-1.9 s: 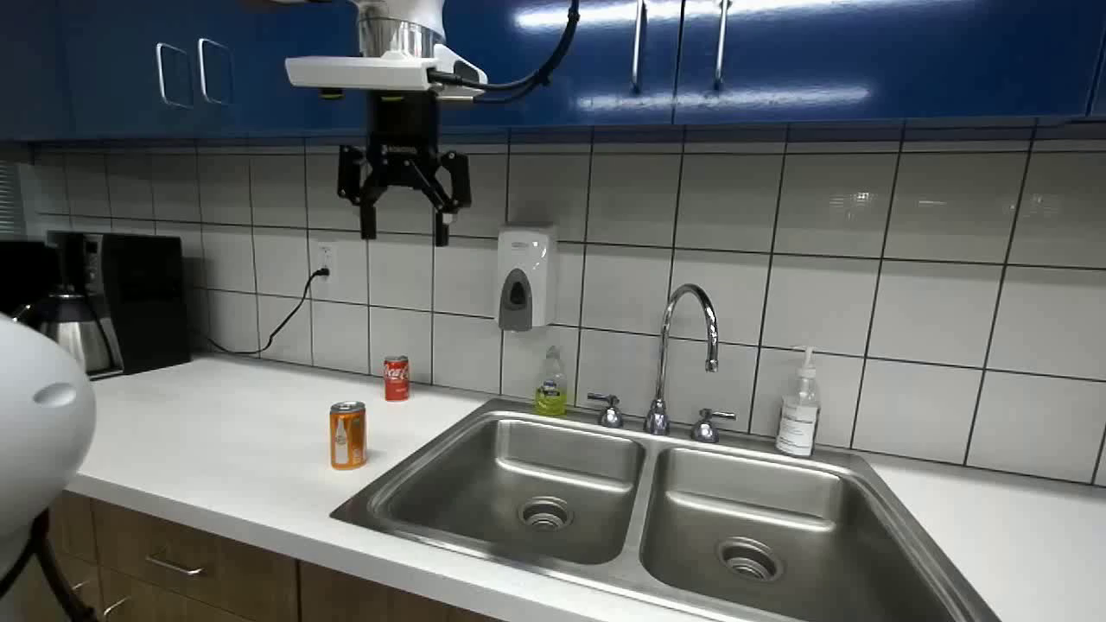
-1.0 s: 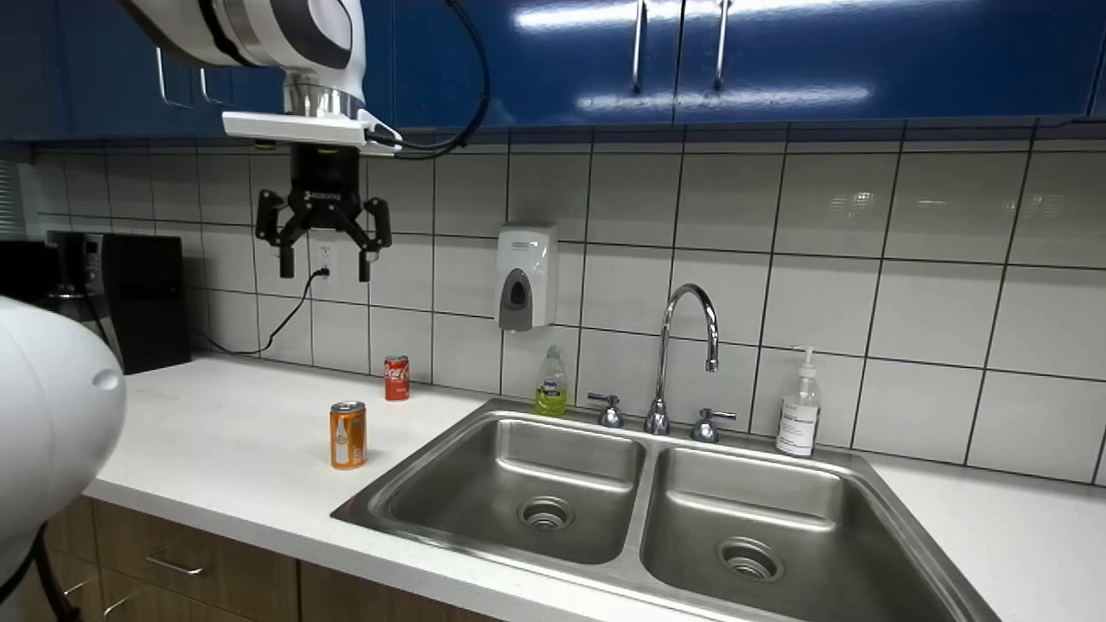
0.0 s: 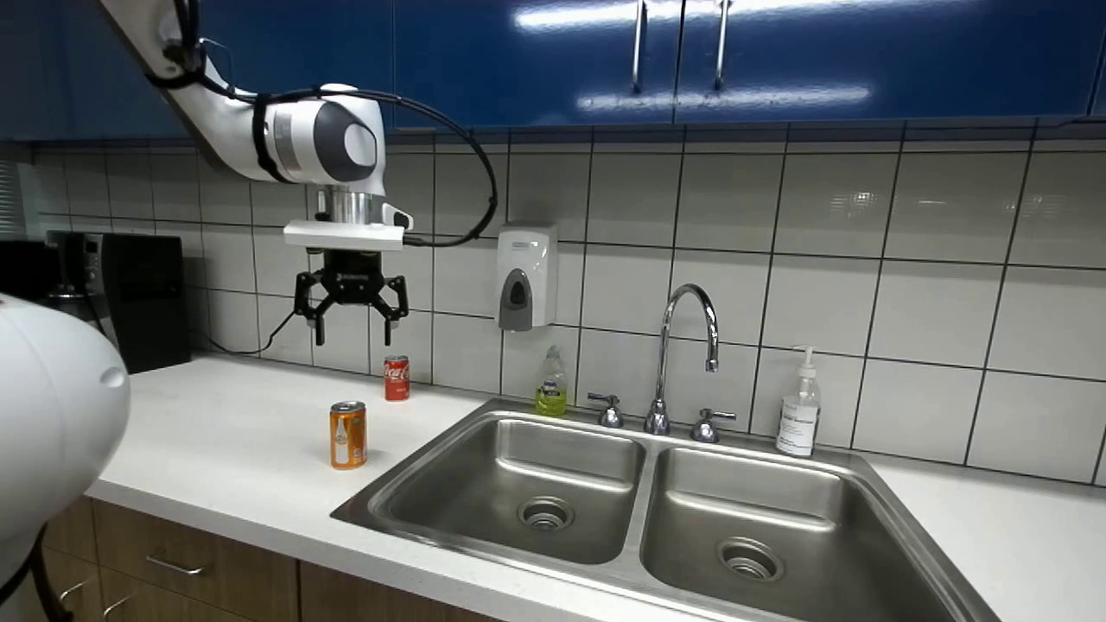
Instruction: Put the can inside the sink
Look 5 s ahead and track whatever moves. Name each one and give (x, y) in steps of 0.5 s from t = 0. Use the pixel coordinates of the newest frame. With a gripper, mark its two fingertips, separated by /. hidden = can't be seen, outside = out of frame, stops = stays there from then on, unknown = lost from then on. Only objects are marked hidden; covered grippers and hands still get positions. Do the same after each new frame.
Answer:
gripper: (386, 342)/(324, 343) (377, 377)/(316, 377) (363, 389)/(303, 389) (356, 403)/(296, 402) (354, 408)/(295, 407) (365, 407)/(308, 407) (366, 409)/(310, 409) (371, 413)/(316, 413) (372, 419)/(317, 419) (372, 421)/(319, 422) (366, 425)/(329, 426)

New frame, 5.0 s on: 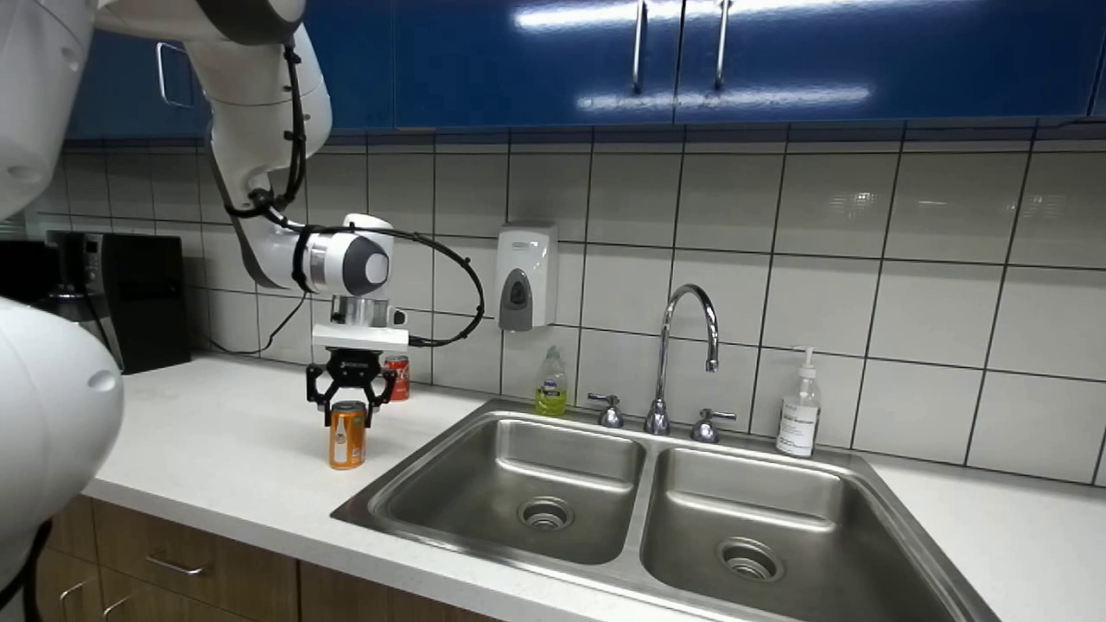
orange soda can: (347, 435) (356, 422) (371, 413) (400, 414) (442, 423) (476, 440) (493, 474) (510, 507) (514, 519) stops
gripper: (366, 425)/(329, 426) (373, 416)/(337, 418) (383, 400)/(348, 402) (419, 400)/(384, 401) (461, 408)/(427, 409) (499, 423)/(464, 422) (523, 453)/(488, 450) (529, 498)/(493, 494) (532, 518)/(497, 514) stops

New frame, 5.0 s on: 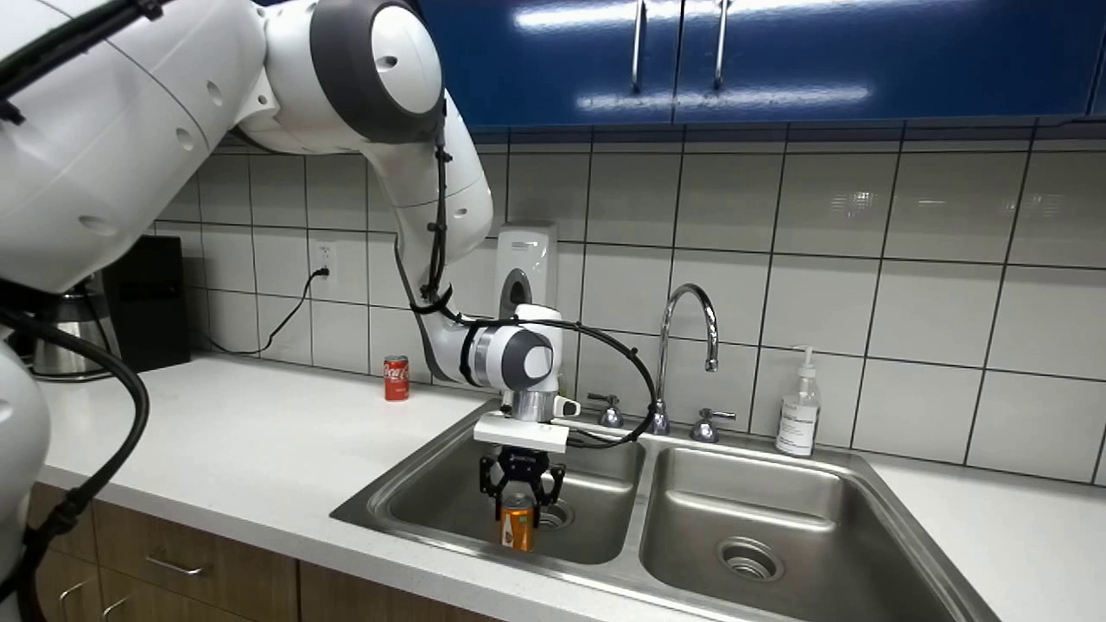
gripper: (534, 526)/(499, 522) (534, 528)/(499, 523) (544, 522)/(493, 516) (552, 495)/(502, 489) (558, 460)/(508, 456) (544, 430)/(493, 426) (515, 400)/(461, 395) (477, 382)/(418, 376) (447, 368)/(383, 361) stops

